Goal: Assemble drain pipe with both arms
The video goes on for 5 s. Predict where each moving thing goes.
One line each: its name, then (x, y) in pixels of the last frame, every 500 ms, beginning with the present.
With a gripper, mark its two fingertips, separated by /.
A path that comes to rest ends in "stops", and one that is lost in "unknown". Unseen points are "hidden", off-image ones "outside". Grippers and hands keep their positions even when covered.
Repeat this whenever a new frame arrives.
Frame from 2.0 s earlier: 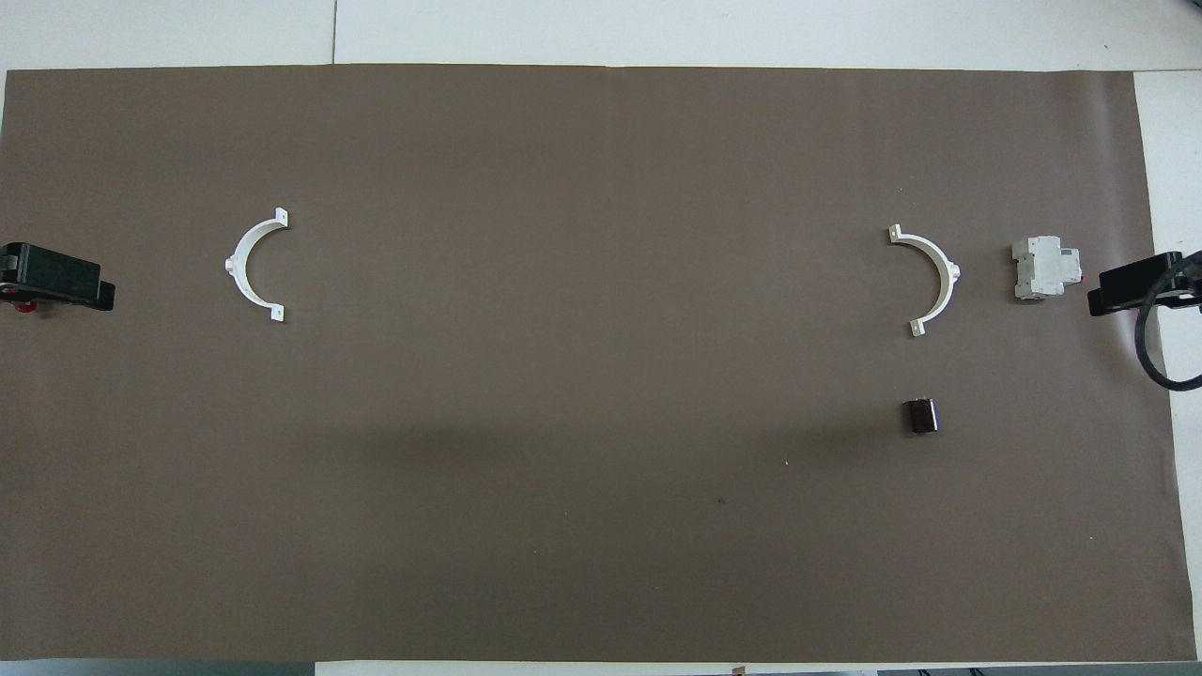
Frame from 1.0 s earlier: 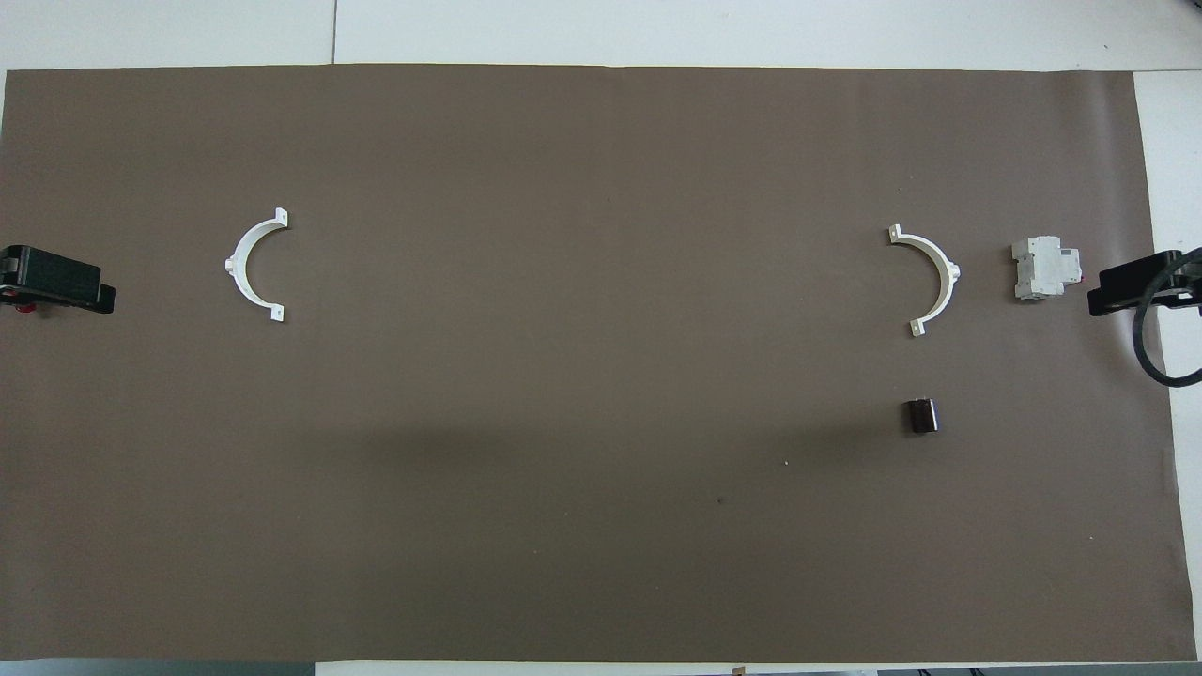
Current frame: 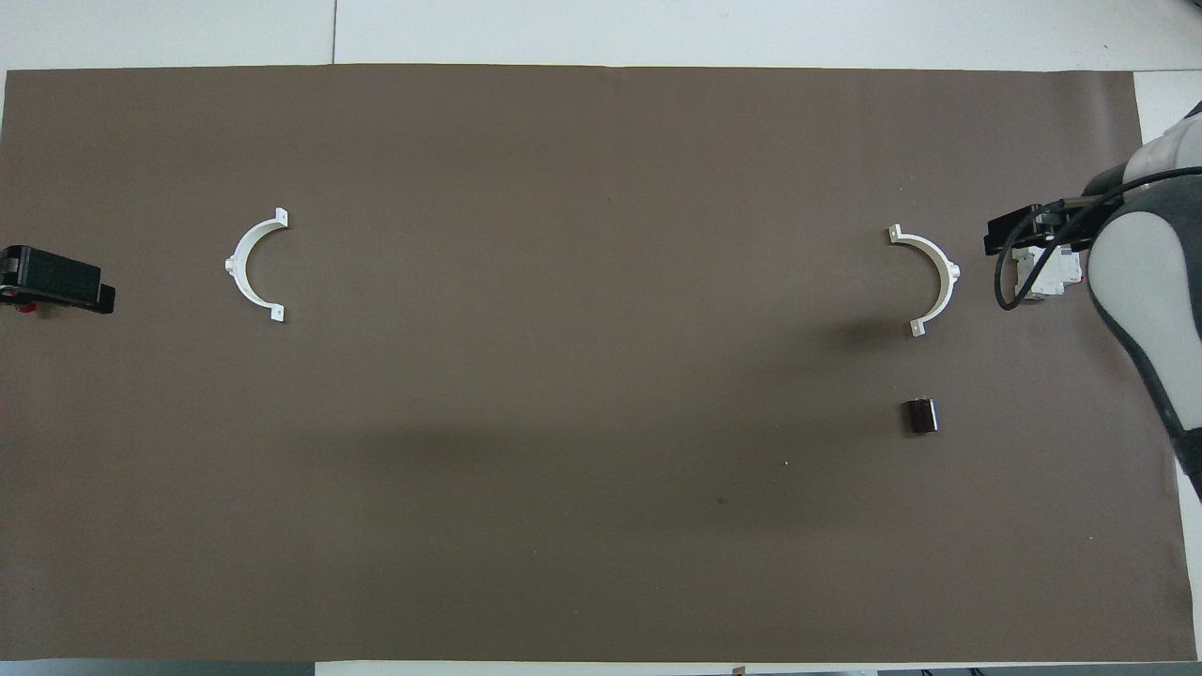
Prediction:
white half-ring pipe clamp: (926, 280) (926, 280) (926, 280) (924, 280) (922, 280) (808, 242) (675, 281) (645, 297) (644, 305) stops
robot's left gripper: (100, 299)/outside (100, 299)/outside (100, 299)/outside (100, 299)/outside (100, 299)/outside (100, 299)/outside (100, 299)/outside (100, 299)/outside (102, 301)/outside (135, 274)/(35, 276) (161, 270)/(71, 272)
robot's right gripper: (1066, 241)/(986, 245) (1010, 259)/(941, 270) (982, 265)/(933, 277) (972, 266)/(932, 276) (955, 272)/(941, 275) (840, 239)/(826, 241) (681, 287)/(666, 287) (677, 295)/(663, 296) (674, 304)/(657, 305) (717, 277)/(651, 279) (902, 265)/(815, 253)

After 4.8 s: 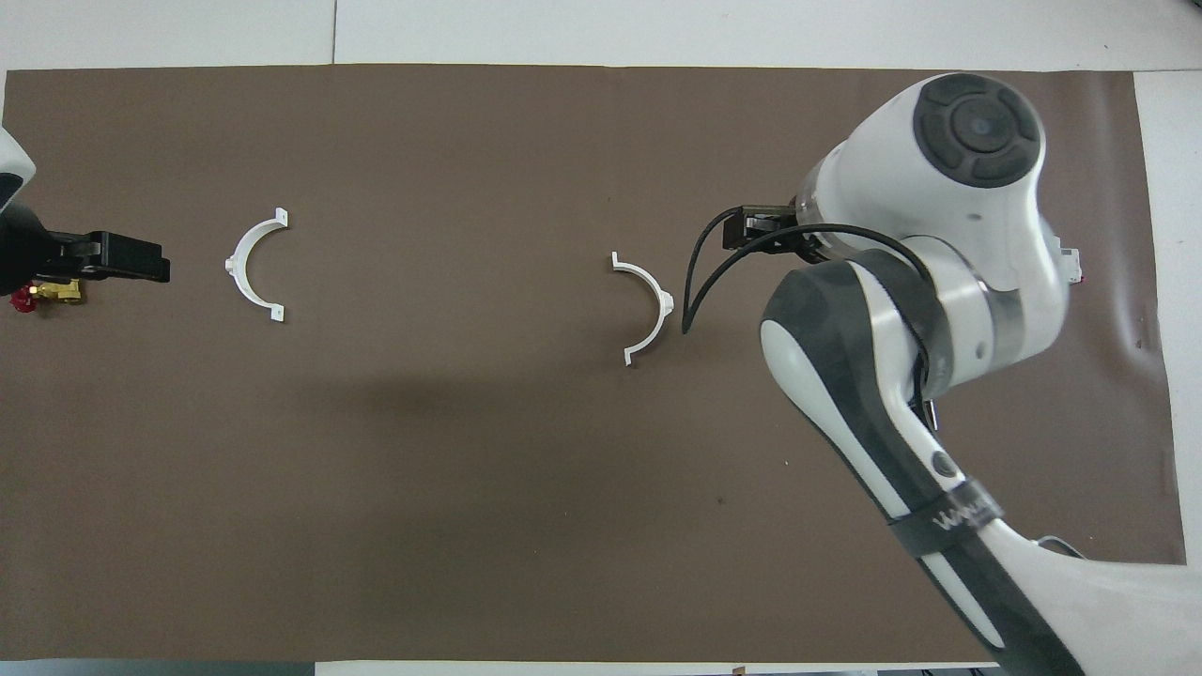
white half-ring pipe clamp: (255, 265) (255, 265) (255, 265) (255, 265) (255, 265) (255, 265) (255, 261) (254, 239) (377, 241) (500, 253) (556, 277)
robot's left gripper: (157, 269)/(62, 271) (192, 265)/(111, 266) (226, 245)/(155, 248) (248, 252)/(182, 254) (253, 254)/(191, 257) (254, 262)/(203, 264) (239, 262)/(225, 262) (226, 240)/(210, 240) (360, 237)/(345, 237) (490, 261)/(475, 261) (542, 273)/(527, 274)
robot's right gripper: (825, 254)/(746, 247) (1017, 281)/(920, 269) (1153, 318)/(1045, 306) (1167, 323)/(1058, 311) (1187, 333)/(1077, 324) (1182, 330)/(1071, 323) (1191, 326)/(1081, 322) outside/(1094, 323) outside/(1105, 322) stops

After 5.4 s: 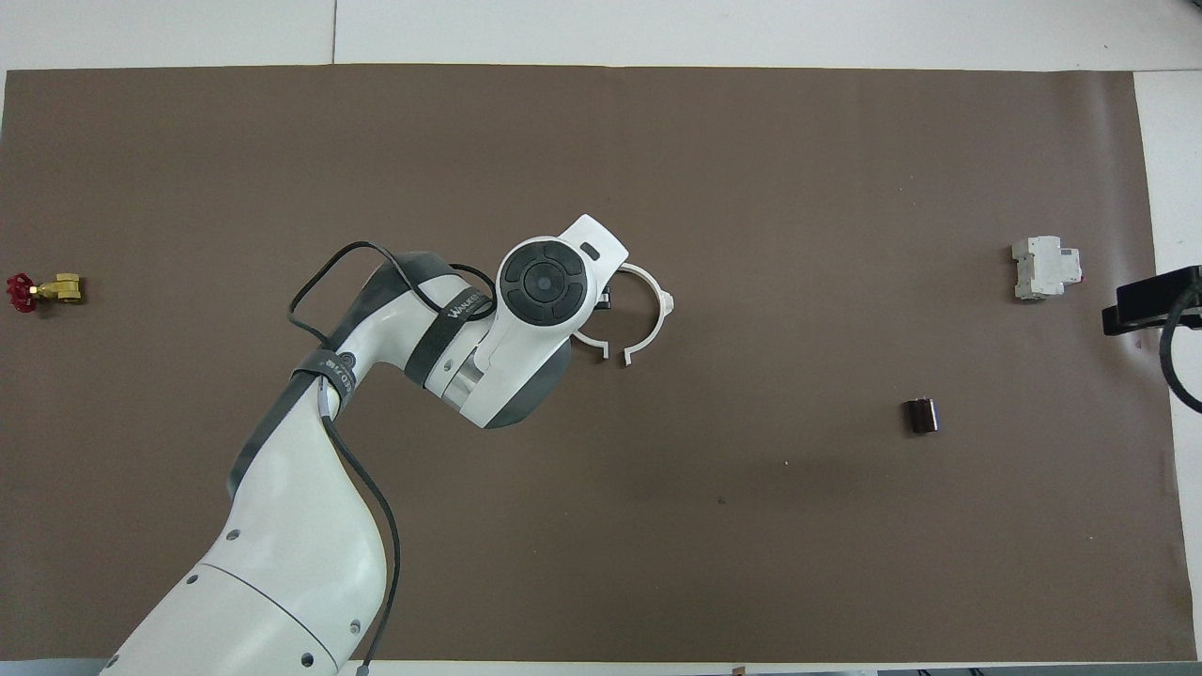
robot's left gripper: (562, 301)/(547, 301) (565, 304)/(551, 304) (572, 308)/(558, 309) (574, 308)/(560, 310) (580, 316)/(566, 317) (577, 310)/(563, 311) (578, 308)/(564, 310) (580, 309)/(566, 311) (597, 307)/(550, 312) (598, 284)/(531, 294) (451, 243)/(379, 261)

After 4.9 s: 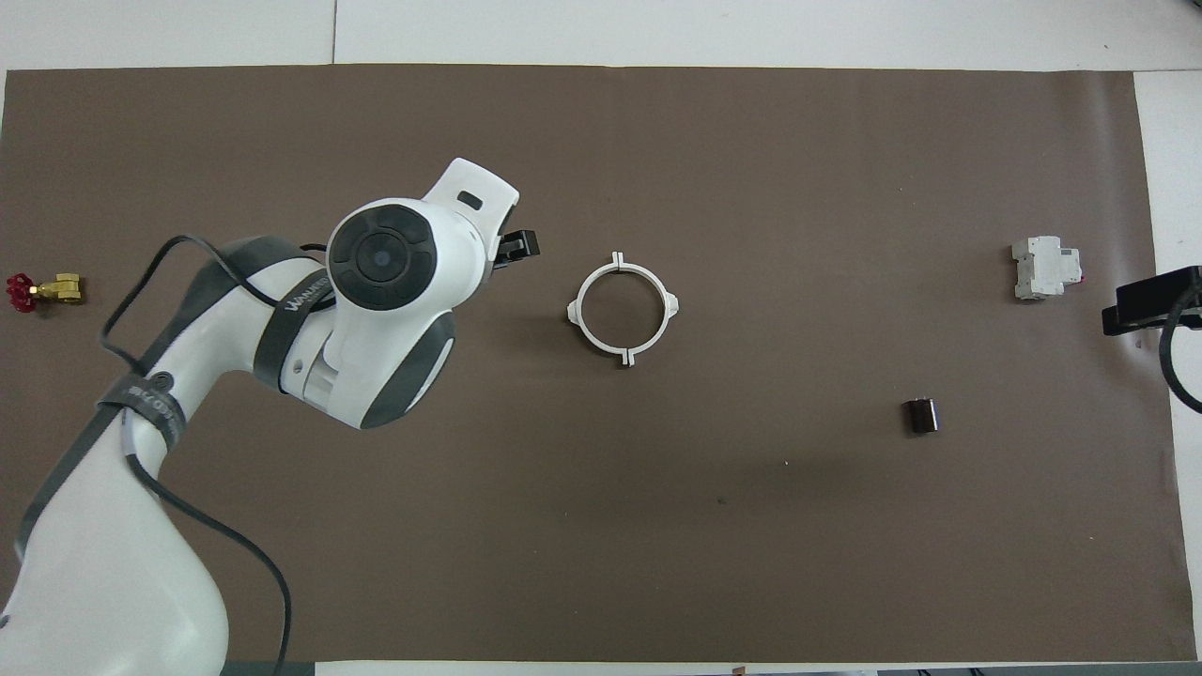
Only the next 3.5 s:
robot's left gripper: (501, 247)/(431, 266) (330, 241)/(250, 254) (184, 238)/(88, 249) (124, 259)/(19, 267) (99, 270)/outside (72, 273)/outside stops

